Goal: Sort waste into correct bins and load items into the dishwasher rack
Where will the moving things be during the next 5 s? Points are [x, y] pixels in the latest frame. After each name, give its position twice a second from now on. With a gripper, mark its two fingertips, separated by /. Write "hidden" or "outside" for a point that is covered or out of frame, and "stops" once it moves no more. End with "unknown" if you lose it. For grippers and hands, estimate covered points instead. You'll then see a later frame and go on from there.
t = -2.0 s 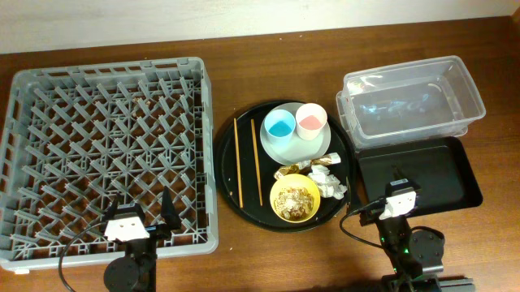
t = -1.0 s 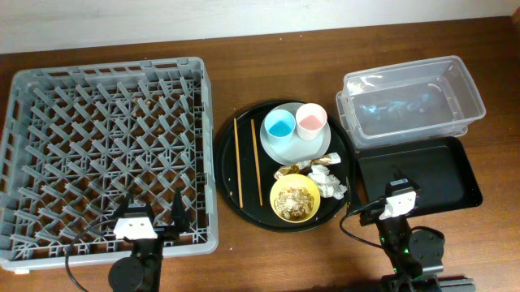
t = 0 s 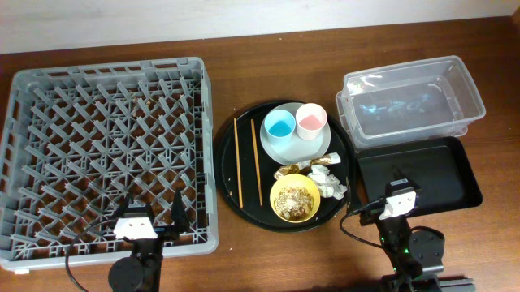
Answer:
wooden chopstick: [238, 163] [238, 163] [238, 163] [238, 163] [239, 134] [206, 147] [194, 158] stops
wooden chopstick: [257, 162] [257, 162] [257, 162] [257, 162] [257, 162] [257, 162] [257, 162] [257, 162] [256, 146] [196, 156] [197, 160]
robot's left gripper: [134, 191]/[177, 189] [129, 182]/[179, 191] [245, 159]/[252, 159] [238, 167]/[248, 168] [240, 144]/[240, 144] [192, 148]/[192, 148] [195, 144]/[203, 143] [254, 162]/[266, 163] [261, 155]/[261, 155] [195, 150]/[195, 150] [188, 157]/[202, 155]

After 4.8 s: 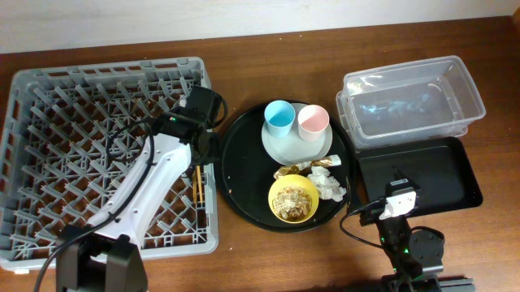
blue cup: [279, 118] [279, 118] [279, 118] [279, 118] hidden [280, 109] [264, 115] [167, 89] [150, 96] [157, 113] [171, 103]
robot's left gripper: [196, 155]/[198, 155] [210, 136]/[224, 134] [223, 141]/[242, 142] [188, 122]/[210, 120] [175, 134]/[197, 131] [253, 111]/[255, 132] [259, 115]/[255, 134] [140, 97]/[161, 93] [142, 122]/[161, 113] [152, 128]/[171, 120] [134, 103]/[162, 91]
robot's right gripper: [349, 178]/[390, 167] [349, 178]/[390, 167] [343, 181]/[383, 166] [308, 129]/[330, 123] [264, 125]/[268, 122] [309, 108]/[309, 108] [266, 129]/[266, 125] [311, 109]/[320, 91] [316, 115]/[327, 98] [317, 116]/[330, 99] [317, 119]/[331, 101]

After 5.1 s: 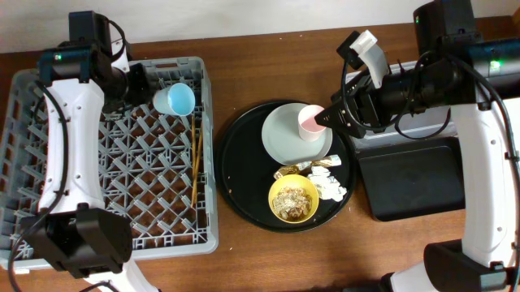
blue cup: [175, 100] [158, 105] [174, 108] [169, 146] [167, 168] [162, 136] hidden hidden [159, 116] stops
pink cup: [313, 122] [313, 122] [313, 122] [313, 122] [313, 122] [313, 122] [313, 122] [313, 122] [313, 122] hidden [256, 130]
robot's left gripper: [143, 99]/[154, 95] [145, 97]/[145, 97] [177, 93]/[177, 93] [167, 109]/[167, 109] [162, 138]/[162, 138] [155, 172]/[183, 169] [151, 77]/[175, 72] [138, 105]/[170, 97] [161, 171]/[193, 166] [161, 173]/[193, 168] [226, 132]/[242, 160]
robot's right gripper: [317, 120]/[331, 101] [320, 122]/[335, 104] [321, 122]/[336, 104] [321, 122]/[337, 104] [321, 122]/[337, 104] [321, 123]/[337, 104] [324, 123]/[341, 104] [322, 120]/[339, 103] [291, 123]/[323, 105] [296, 133]/[304, 130] [289, 128]/[289, 128]

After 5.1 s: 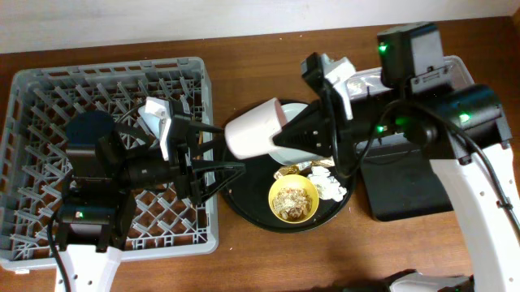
pink cup: [256, 130] [203, 146] [156, 152] [154, 157] [164, 161] stops
yellow bowl: [293, 199] [293, 199] [293, 199] [293, 199] [293, 199] [293, 199] [293, 199] [293, 199] [272, 196] [258, 195] [258, 195]
crumpled white napkin: [327, 183] [327, 183] [327, 183] [327, 183] [327, 183] [327, 183] [327, 183] hidden [322, 194] [326, 193] [329, 192]
food scraps: [292, 203] [292, 203] [292, 203] [292, 203] [292, 203] [292, 203] [292, 203] [291, 203] [271, 200] [258, 198] [258, 198]
robot's left gripper: [231, 135]/[242, 167] [222, 137]/[228, 151] [139, 172]/[157, 163] [148, 165]/[167, 159] [142, 110]/[143, 110] [151, 102]/[151, 102] [121, 86]/[163, 73] stops
robot's right gripper: [275, 141]/[275, 141] [273, 154]/[274, 124] [320, 134]/[341, 114] [318, 139]/[340, 120] [318, 139]/[340, 119] [321, 141]/[345, 122] [334, 179]/[356, 180] [322, 201]/[323, 201] [285, 212]/[302, 206] [306, 192]/[334, 170] [309, 192]/[335, 170]

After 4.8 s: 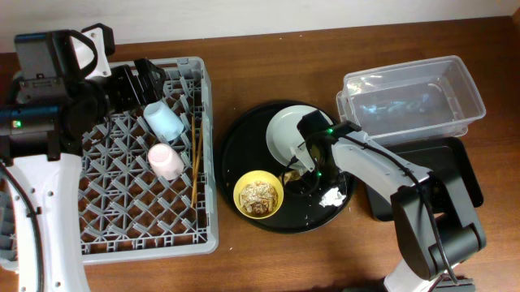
pale grey plate: [301, 137] [301, 137] [303, 138] [304, 139] [304, 139] [304, 139] [304, 139] [304, 139] [304, 139] [304, 139] [295, 125]
yellow bowl: [258, 195] [258, 195] [258, 195] [258, 195] [258, 195] [266, 192] [329, 181] [414, 169] [411, 173] [318, 196] [281, 205]
gold wrapper: [312, 172] [311, 171] [354, 131] [403, 97] [412, 107] stops
crumpled white napkin: [330, 192] [328, 192] [356, 152] [382, 113] stops
food scraps: [258, 198] [258, 198] [258, 198] [258, 198] hidden hidden [332, 194] [417, 192] [416, 188] stops
robot's right gripper: [309, 199]/[332, 179] [299, 187]/[316, 158] [312, 192]/[312, 191] [385, 97]/[405, 98] [239, 180]/[260, 169] [242, 214]/[250, 209] [354, 156]/[354, 156] [407, 160]/[407, 160] [455, 154]/[455, 154] [272, 193]/[272, 193] [256, 152]/[274, 144]

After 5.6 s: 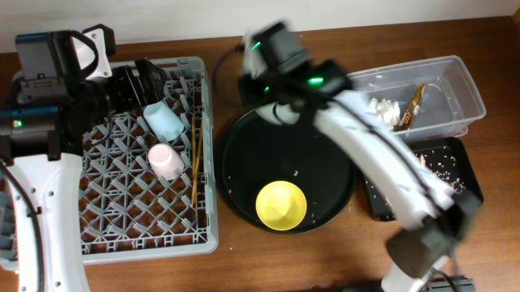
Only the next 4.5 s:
pale grey plate: [279, 99] [198, 83] [191, 92] [184, 102] stops
robot's left gripper: [122, 88]/[164, 75] [122, 88]/[164, 75] [122, 88]/[164, 75] [122, 88]/[164, 74] [122, 88]/[164, 74] [123, 89]/[165, 76] [123, 89]/[165, 76] [123, 89]/[165, 76] [107, 139]/[156, 129] [118, 176]/[165, 179]
robot's right gripper: [241, 84]/[241, 84] [179, 88]/[179, 88] [191, 81]/[208, 83] [284, 128]/[322, 115] [286, 130]/[324, 113] [407, 187]/[471, 176] [356, 171]/[399, 164] [350, 177]/[391, 169] stops

